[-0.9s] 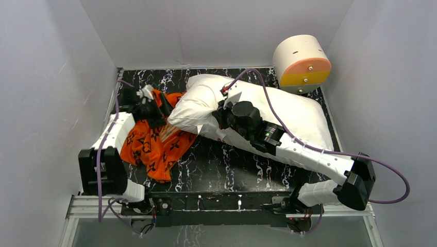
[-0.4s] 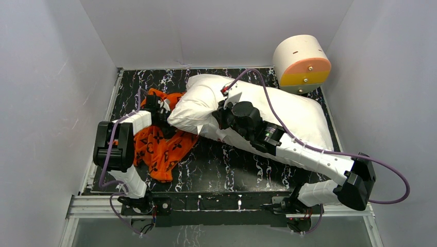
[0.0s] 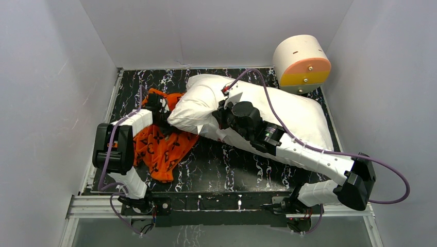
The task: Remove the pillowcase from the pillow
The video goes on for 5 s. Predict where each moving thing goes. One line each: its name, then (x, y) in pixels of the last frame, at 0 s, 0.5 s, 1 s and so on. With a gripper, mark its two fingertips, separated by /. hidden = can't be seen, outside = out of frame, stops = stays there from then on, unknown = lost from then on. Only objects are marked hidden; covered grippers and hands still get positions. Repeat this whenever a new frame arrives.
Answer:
white pillow: (253, 119) (249, 123) (245, 127) (244, 128) (244, 128) (235, 126) (229, 124) stops
orange patterned pillowcase: (160, 135) (147, 130) (134, 126) (128, 126) stops
robot's left gripper: (179, 133)/(179, 133) (108, 107)/(109, 107) (126, 125)/(135, 114) (153, 106)/(168, 97) (175, 104)/(187, 98) (184, 118)/(193, 115) (160, 113)/(178, 109) (166, 101)/(183, 98) (145, 105)/(164, 98) (129, 105)/(150, 95) (124, 105)/(145, 93)
robot's right gripper: (214, 111)/(214, 111) (214, 112)/(214, 112) (192, 131)/(196, 128) (226, 100)/(247, 93) (307, 100)/(329, 109) (277, 117)/(290, 124) (272, 90)/(290, 89) (226, 111)/(239, 111) (252, 87)/(271, 85) (268, 84)/(290, 86) (273, 83)/(296, 86)

